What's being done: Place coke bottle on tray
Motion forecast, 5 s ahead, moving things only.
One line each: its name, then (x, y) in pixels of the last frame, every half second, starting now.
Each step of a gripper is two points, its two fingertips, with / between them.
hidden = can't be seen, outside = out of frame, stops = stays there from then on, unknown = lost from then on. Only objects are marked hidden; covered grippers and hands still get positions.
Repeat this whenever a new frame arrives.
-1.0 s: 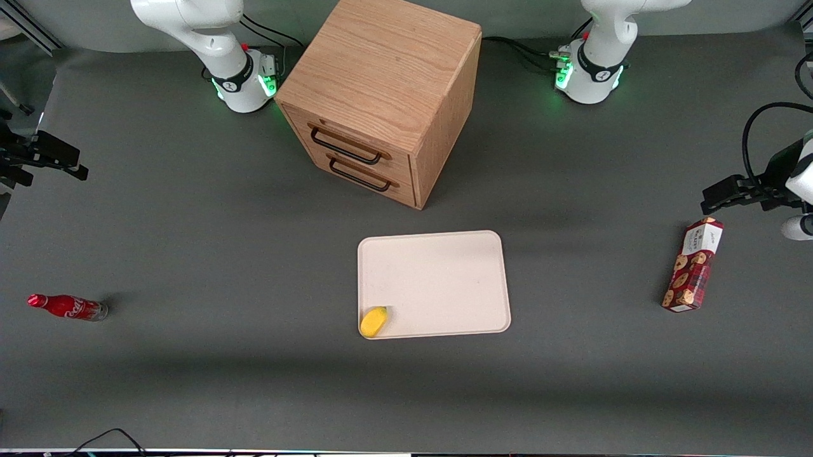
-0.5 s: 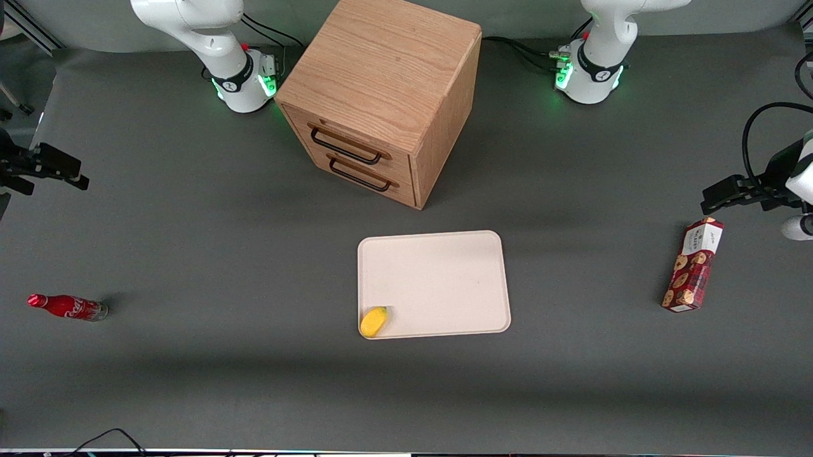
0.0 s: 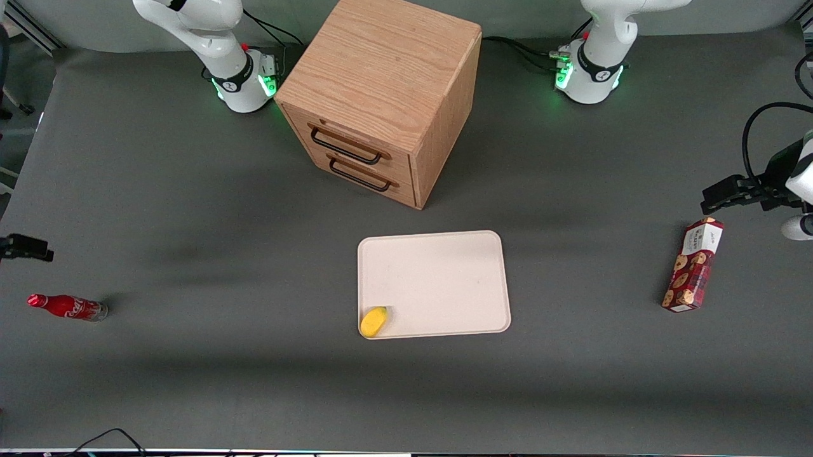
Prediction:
red coke bottle: (72, 307) (72, 307) (72, 307) (72, 307) (72, 307) (72, 307) (71, 307) (83, 302) (169, 269) (256, 248) (336, 260)
gripper: (5, 260)/(53, 256) outside/(42, 291) (15, 313)/(56, 309) (27, 310)/(66, 305) (33, 308)/(70, 303) (46, 307)/(63, 305) (43, 308)/(60, 307) (35, 297)/(54, 297) (113, 252)/(132, 256) (238, 233)/(257, 237) (322, 252)/(339, 258)

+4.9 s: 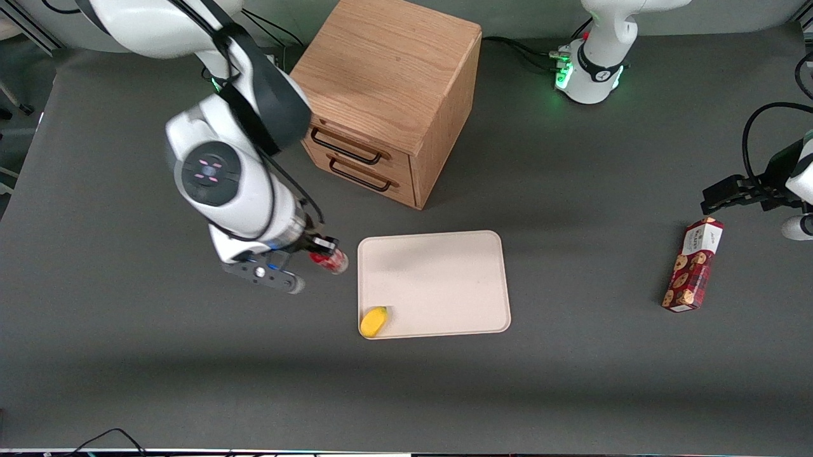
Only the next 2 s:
red coke bottle: (328, 258) (366, 266) (374, 267) stops
gripper: (306, 244)/(324, 250) (351, 259)/(367, 264) (362, 259)/(377, 264) (352, 258)/(383, 268) (286, 258)/(329, 262)

